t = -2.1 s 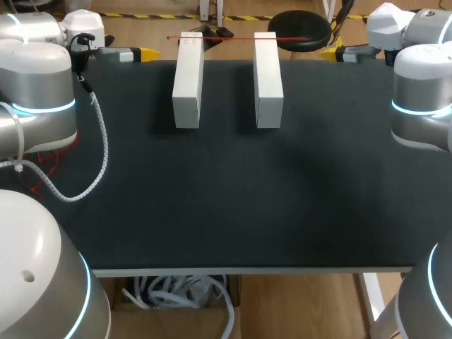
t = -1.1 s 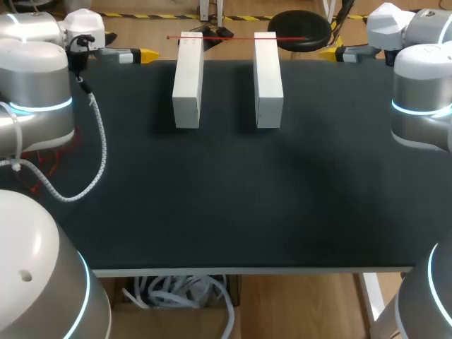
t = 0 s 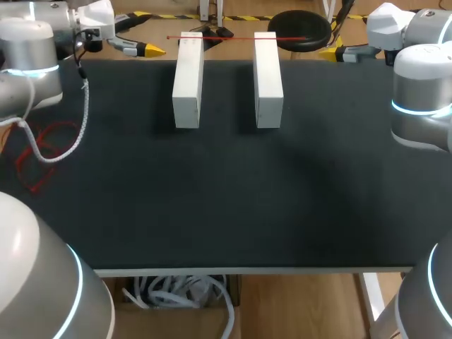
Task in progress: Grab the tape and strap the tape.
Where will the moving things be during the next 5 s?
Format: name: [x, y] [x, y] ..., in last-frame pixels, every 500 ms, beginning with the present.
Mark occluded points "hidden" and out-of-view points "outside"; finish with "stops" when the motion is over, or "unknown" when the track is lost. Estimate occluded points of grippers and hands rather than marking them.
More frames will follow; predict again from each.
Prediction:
robot's left gripper: [157, 32] [166, 33] [170, 38] [170, 40] [162, 42] [161, 39] [152, 34] [156, 25] [159, 26] [161, 28] [162, 32]

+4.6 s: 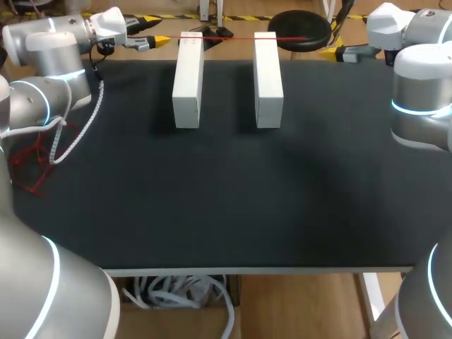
red zip tie: [237, 38] [237, 38] [237, 38] [236, 36] [235, 27] [235, 32] hidden hidden [209, 10] [216, 3] [215, 5]
robot's left gripper: [161, 29] [162, 33] [164, 35] [164, 36] [164, 36] [165, 35] [166, 22] [165, 1] outside outside outside

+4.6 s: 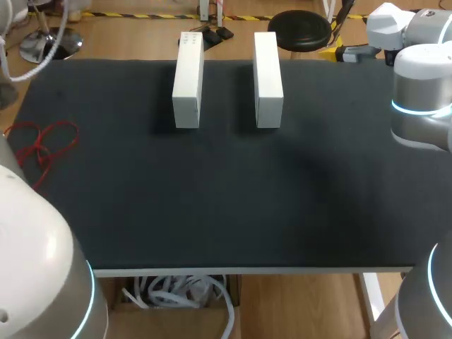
red zip tie: [218, 1] [215, 6] [211, 11] [207, 13] hidden hidden [244, 10] [235, 14] [233, 19] [235, 21] [237, 23]

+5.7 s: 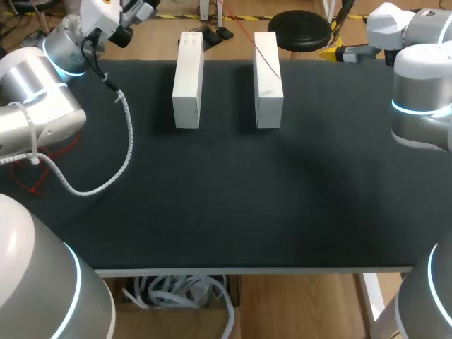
robot's right gripper: [343, 36] [343, 36] [341, 33] [336, 46] [318, 57] [310, 59] [310, 60] [310, 60] [297, 61] [283, 58] [281, 47]

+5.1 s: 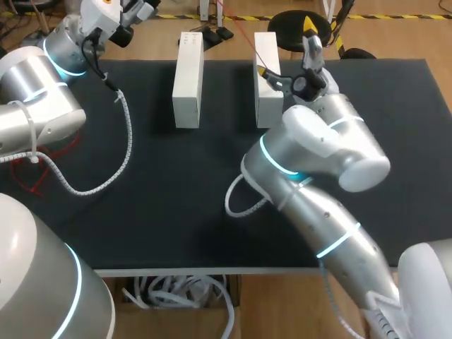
red zip tie: [237, 23] [239, 22] [239, 22] [239, 22] [239, 22] [240, 22] [243, 21] [246, 20] [250, 19] [255, 17] [261, 14]
robot's right gripper: [281, 45] [284, 39] [288, 40] [288, 39] [288, 40] [292, 42] [298, 41] [305, 42] [304, 41] stops

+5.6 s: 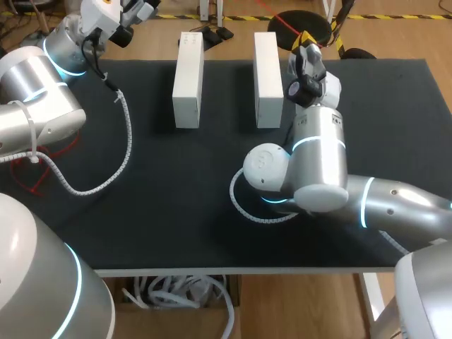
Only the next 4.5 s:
red zip tie: [268, 10] [268, 10] [267, 13] [261, 27] [255, 37] [249, 34] [243, 31] stops

